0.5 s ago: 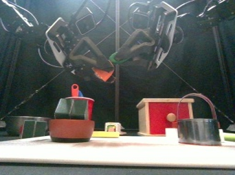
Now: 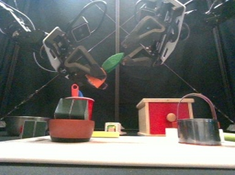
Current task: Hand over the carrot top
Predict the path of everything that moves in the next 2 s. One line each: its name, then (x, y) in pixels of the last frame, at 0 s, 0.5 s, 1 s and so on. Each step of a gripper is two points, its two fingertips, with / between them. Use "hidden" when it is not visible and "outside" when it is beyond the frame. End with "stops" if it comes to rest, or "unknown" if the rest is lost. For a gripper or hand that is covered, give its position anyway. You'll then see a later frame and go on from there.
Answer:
toy carrot top with green leaves: (104, 72) (68, 75) (54, 92) (41, 110) (33, 120)
left gripper: (104, 76)/(105, 87) (67, 76)/(67, 87) (55, 89)/(53, 98) (44, 102)/(39, 110) (37, 109)/(30, 117)
right gripper: (124, 45)/(123, 62) (142, 52)/(138, 69) (142, 53)/(139, 70) (142, 55)/(139, 72) (142, 55)/(139, 72)

